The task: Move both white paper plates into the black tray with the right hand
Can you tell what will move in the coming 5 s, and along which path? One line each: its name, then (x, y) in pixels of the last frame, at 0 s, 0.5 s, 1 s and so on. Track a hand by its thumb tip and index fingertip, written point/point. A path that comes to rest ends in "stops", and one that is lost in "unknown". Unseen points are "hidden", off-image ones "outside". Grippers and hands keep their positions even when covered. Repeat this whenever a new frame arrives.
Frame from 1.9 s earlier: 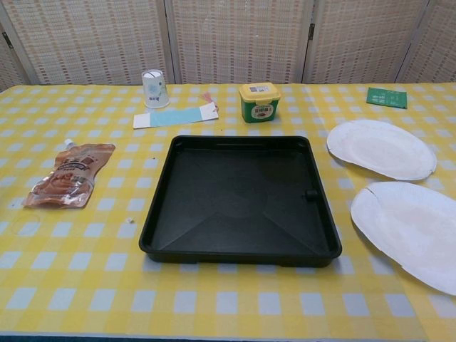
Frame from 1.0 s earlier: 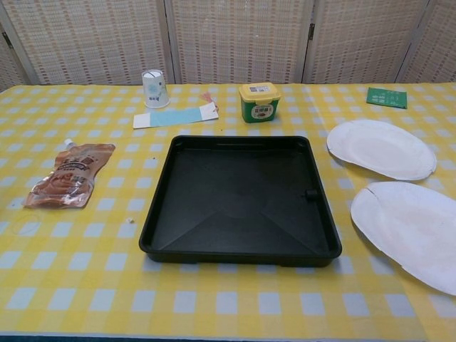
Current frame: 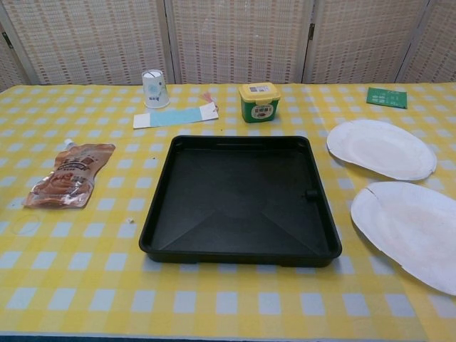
white paper plate with torn rim: (427, 236) (427, 236) (427, 236) (428, 232) (424, 211) (400, 147) (278, 159) (240, 171) (234, 187) (239, 193) (240, 198)
right robot hand: outside outside outside outside outside outside (309, 183)/(315, 178) (292, 186)/(296, 181) (280, 196)/(276, 186) (281, 197)/(244, 157) (302, 200)/(251, 143)

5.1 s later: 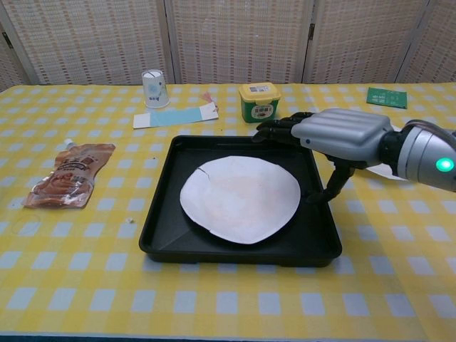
white paper plate: (379, 150) (379, 150) (379, 150) (379, 150) (379, 150) (379, 150) (380, 148) (381, 145) (391, 108) (324, 127) (262, 149)
right robot hand: (306, 200)/(253, 140) (367, 172)/(328, 105) (416, 198)/(396, 160) (408, 190)/(400, 164) (396, 184)/(393, 167) (392, 182)/(389, 170) (394, 179)/(395, 173) (398, 168)/(400, 163) (425, 124)/(430, 120) (366, 139)/(369, 134) (298, 156)/(300, 151)

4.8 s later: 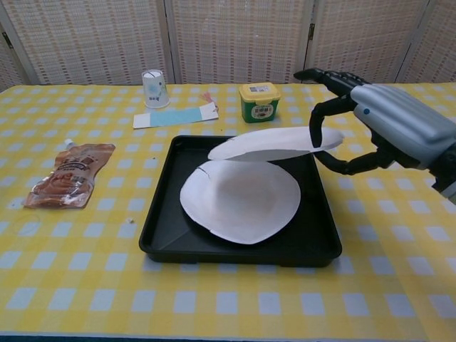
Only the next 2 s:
white paper plate: (276, 145) (242, 155) (236, 169) (237, 182) (237, 185)
right robot hand: (313, 152)/(316, 148) (274, 162)/(276, 157) (264, 174)/(256, 165) (273, 205)/(234, 142) (314, 201)/(271, 133)

